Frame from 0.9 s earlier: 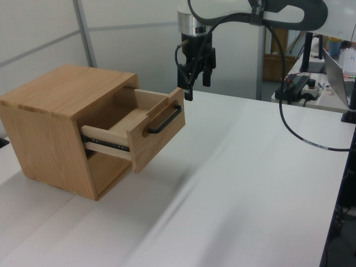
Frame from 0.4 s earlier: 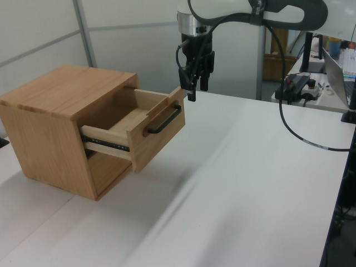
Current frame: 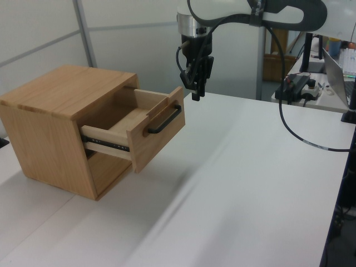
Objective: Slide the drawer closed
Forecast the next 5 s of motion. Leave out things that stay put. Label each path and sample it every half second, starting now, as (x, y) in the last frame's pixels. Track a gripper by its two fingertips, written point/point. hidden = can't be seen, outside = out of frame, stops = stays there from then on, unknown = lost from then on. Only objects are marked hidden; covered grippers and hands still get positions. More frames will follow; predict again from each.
wooden drawer with black handle: (135, 124) (135, 124) (135, 124) (125, 121) (106, 117) (94, 114) stops
black robot gripper: (196, 100)/(201, 96) (196, 107)/(199, 105) (177, 126)/(180, 123) (162, 125)/(165, 123) (139, 121)/(142, 119) (125, 119)/(128, 117) (121, 119)/(124, 117) (136, 114)/(139, 112) (173, 117)/(175, 115) (186, 112)/(191, 107) (187, 109)/(199, 97)

